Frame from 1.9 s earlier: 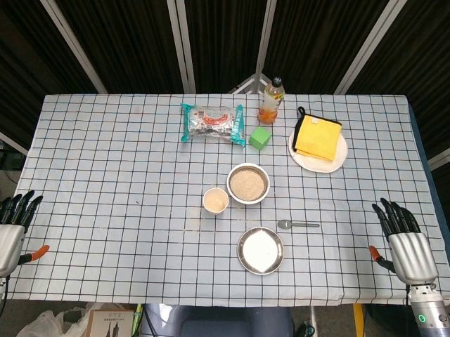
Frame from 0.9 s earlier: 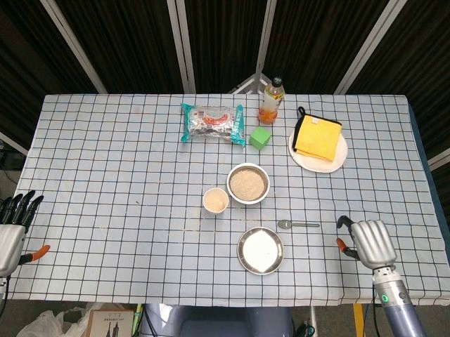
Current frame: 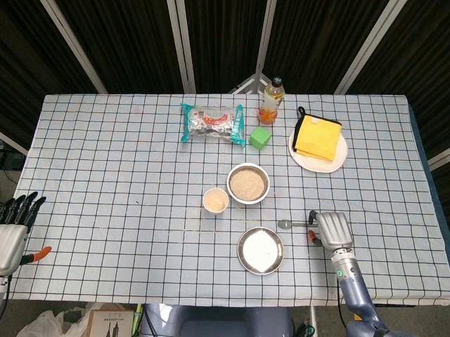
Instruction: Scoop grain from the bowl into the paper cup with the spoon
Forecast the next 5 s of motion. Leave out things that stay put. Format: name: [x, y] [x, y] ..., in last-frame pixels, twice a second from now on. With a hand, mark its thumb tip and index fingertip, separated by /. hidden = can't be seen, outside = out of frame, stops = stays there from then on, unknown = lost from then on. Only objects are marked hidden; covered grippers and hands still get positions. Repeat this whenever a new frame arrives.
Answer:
clear grey plastic spoon: [298, 225] [298, 225] [298, 225] [298, 225] [297, 222] [297, 212] [288, 181] [274, 178] [266, 178] [259, 183] [262, 186]
left robot hand: [51, 248]/[46, 198] [51, 248]/[46, 198] [51, 249]/[46, 198] [51, 249]/[46, 199] [52, 249]/[47, 199] [53, 249]/[48, 199] [54, 250]/[51, 200] [58, 251]/[56, 201] stops
right robot hand: [310, 231]/[310, 223] [309, 229]/[309, 223] [309, 228]/[309, 223] [309, 227]/[309, 223] [308, 225]/[308, 221] [310, 215]/[310, 210] [299, 184]/[299, 178] [281, 178]/[278, 173] [274, 178]/[270, 173] [266, 185]/[262, 179] [268, 189]/[267, 183]

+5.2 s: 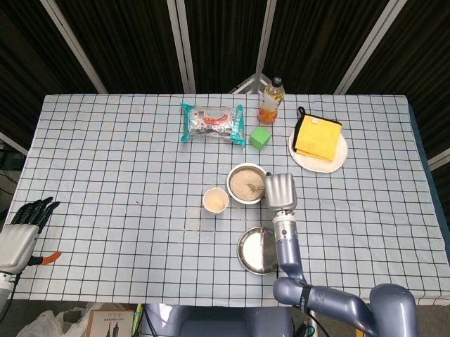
clear grey plastic spoon: [263, 187] [262, 186] [266, 190] [264, 190] [256, 191] [244, 196] [235, 200] [232, 199] [231, 198] [228, 198] [226, 198]
right robot hand: [269, 190]/[269, 185] [273, 190]/[273, 183] [277, 193]/[277, 187] [274, 194]/[275, 188] [268, 195]/[269, 189] [257, 199]/[257, 193] [247, 202]/[246, 195] [242, 201]/[241, 194] [240, 199]/[237, 193] [235, 198]/[230, 193] [233, 198]/[227, 194]

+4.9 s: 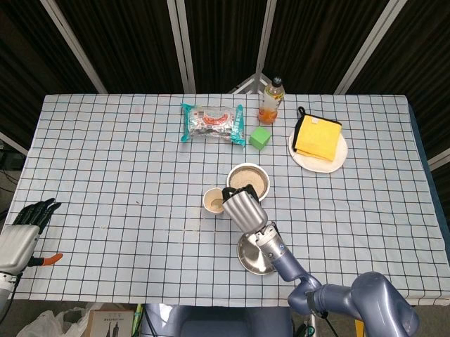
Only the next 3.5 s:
clear grey plastic spoon: [226, 199] [226, 197] [229, 198] [229, 199] [231, 192] [263, 223] [271, 242] [273, 248]
right robot hand: [233, 199]/[227, 194] [233, 197]/[227, 192] [235, 197]/[229, 193] [235, 199]/[229, 195] [240, 192]/[236, 187] [275, 223]/[271, 217] [280, 240]/[277, 232] [282, 245]/[273, 218]

